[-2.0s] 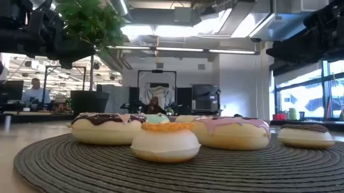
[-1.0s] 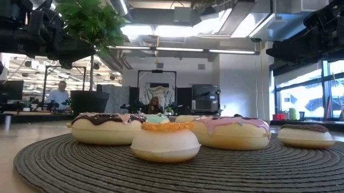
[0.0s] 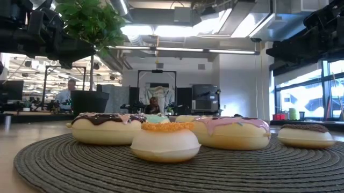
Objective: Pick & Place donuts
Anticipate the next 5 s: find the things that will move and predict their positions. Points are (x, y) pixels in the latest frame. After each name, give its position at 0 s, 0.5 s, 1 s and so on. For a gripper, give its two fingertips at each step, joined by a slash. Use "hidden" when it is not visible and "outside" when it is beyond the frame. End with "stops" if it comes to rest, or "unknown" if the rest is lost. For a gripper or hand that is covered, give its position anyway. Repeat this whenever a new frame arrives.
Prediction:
robot's left gripper: (95, 52)/(93, 48) (95, 52)/(93, 48) (95, 52)/(93, 48) (95, 52)/(93, 48) (95, 52)/(93, 48) (95, 53)/(94, 49) (96, 48)/(94, 43) stops
robot's right gripper: (273, 46)/(267, 51) (273, 46)/(267, 51) (273, 46)/(267, 51) (273, 46)/(267, 51) (271, 42)/(266, 51) (271, 39)/(266, 48) (269, 41)/(264, 50) (249, 38)/(245, 46) (209, 70)/(207, 75) (195, 113)/(193, 114) (198, 121)/(197, 121)

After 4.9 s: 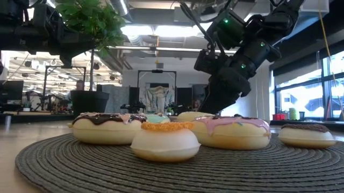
cream-coloured donut: (197, 120) (199, 118) (207, 103) (223, 104) (227, 113) (228, 118) stops
robot's left gripper: (96, 46)/(95, 41) (96, 46)/(95, 42) (96, 46)/(95, 42) (96, 47)/(95, 42) (96, 47)/(95, 43) (96, 47)/(95, 43) (96, 47)/(95, 43) (96, 48)/(95, 43) (106, 50)/(104, 44) (138, 58)/(135, 53) (158, 99)/(155, 97)
robot's right gripper: (197, 120)/(196, 120) (198, 121)/(198, 121) (203, 101)/(203, 101) (226, 101)/(226, 101) (228, 110)/(228, 110) (230, 115)/(231, 114) (227, 114)/(231, 111) (225, 100)/(229, 98) (210, 87)/(212, 86) stops

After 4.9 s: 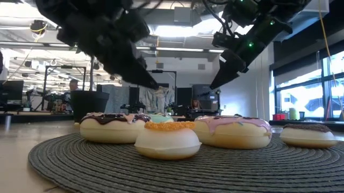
mint-frosted donut: (154, 122) (154, 122) (153, 121) (155, 121) (164, 114) (178, 87) (178, 80) (177, 80) (177, 79) (178, 79) (186, 86)
robot's left gripper: (158, 89)/(154, 86) (159, 108)/(157, 109) (152, 115)/(150, 116) (152, 124)/(150, 125) (169, 104)/(169, 104) (176, 78)/(176, 79) (174, 73)/(174, 73) (174, 71)/(174, 71) (176, 70)/(176, 70) (176, 69)/(176, 70) (174, 67)/(178, 71)
robot's right gripper: (211, 88)/(213, 87) (211, 88)/(213, 88) (211, 88)/(213, 88) (211, 88)/(213, 88) (205, 83)/(206, 83) (195, 69)/(196, 71) (188, 58)/(191, 62) (183, 70)/(188, 73) (184, 73)/(186, 74) (185, 74)/(185, 74) (189, 78)/(189, 78)

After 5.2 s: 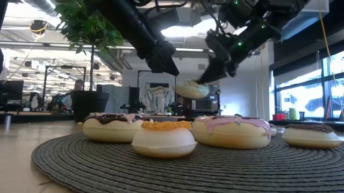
mint-frosted donut: (192, 90) (209, 102) (222, 112) (221, 114) (220, 115) stops
robot's left gripper: (173, 68)/(177, 73) (172, 70)/(176, 75) (174, 71)/(177, 76) (174, 71)/(178, 76) (174, 71)/(178, 76) (174, 71)/(178, 76) (174, 71)/(178, 76) (174, 71)/(178, 76) (181, 76)/(183, 78) (164, 92)/(156, 88) (150, 99)/(142, 95)
robot's right gripper: (200, 84)/(200, 84) (222, 99)/(222, 99) (223, 105)/(224, 105) (223, 104)/(223, 104) (224, 104)/(224, 104) (222, 111)/(223, 111) (221, 111)/(225, 111) (219, 86)/(223, 89) (220, 82)/(221, 85) stops

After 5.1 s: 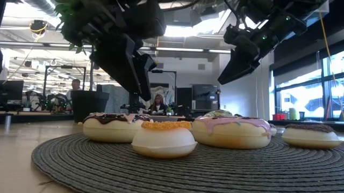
chocolate-frosted donut with pink drizzle: (118, 128) (118, 128) (117, 128) (128, 117) (159, 91) (178, 60) (173, 55) (174, 55) (177, 56) (181, 53) (182, 51)
robot's left gripper: (148, 99)/(138, 95) (140, 108)/(130, 107) (136, 121)/(128, 121) (132, 120)/(130, 120) (159, 78)/(159, 78) (173, 50)/(174, 51) (167, 46)/(167, 46) (169, 46)/(169, 46) (174, 46)/(174, 46) (176, 44)/(176, 44) (180, 41)/(181, 41)
robot's right gripper: (219, 81)/(221, 83) (219, 81)/(221, 83) (219, 81)/(221, 83) (219, 81)/(221, 83) (216, 77)/(218, 80) (196, 54)/(200, 60) (187, 61)/(192, 67) (185, 51)/(190, 56) (185, 50)/(191, 56) (185, 49)/(190, 54) (187, 51)/(188, 52)

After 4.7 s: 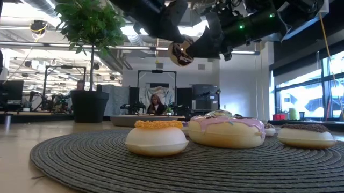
chocolate-frosted donut with pink drizzle: (182, 51) (182, 51) (192, 60) (222, 81) (243, 103) (248, 112) (249, 113) (248, 118) (247, 121) stops
robot's left gripper: (181, 41)/(182, 41) (180, 41)/(180, 41) (174, 41)/(180, 42) (164, 49)/(170, 51) (169, 57)/(175, 58) (170, 57)/(174, 58) (170, 57)/(174, 58) (169, 57)/(174, 58) (171, 59)/(176, 59) (174, 61)/(178, 61) (182, 57)/(179, 53)
robot's right gripper: (186, 50)/(189, 53) (188, 52)/(188, 52) (192, 57)/(192, 57) (233, 80)/(233, 80) (249, 103)/(250, 103) (253, 111)/(254, 111) (254, 111)/(255, 111) (253, 111)/(256, 111) (242, 102)/(246, 102) (222, 86)/(225, 87) (221, 78)/(220, 80)

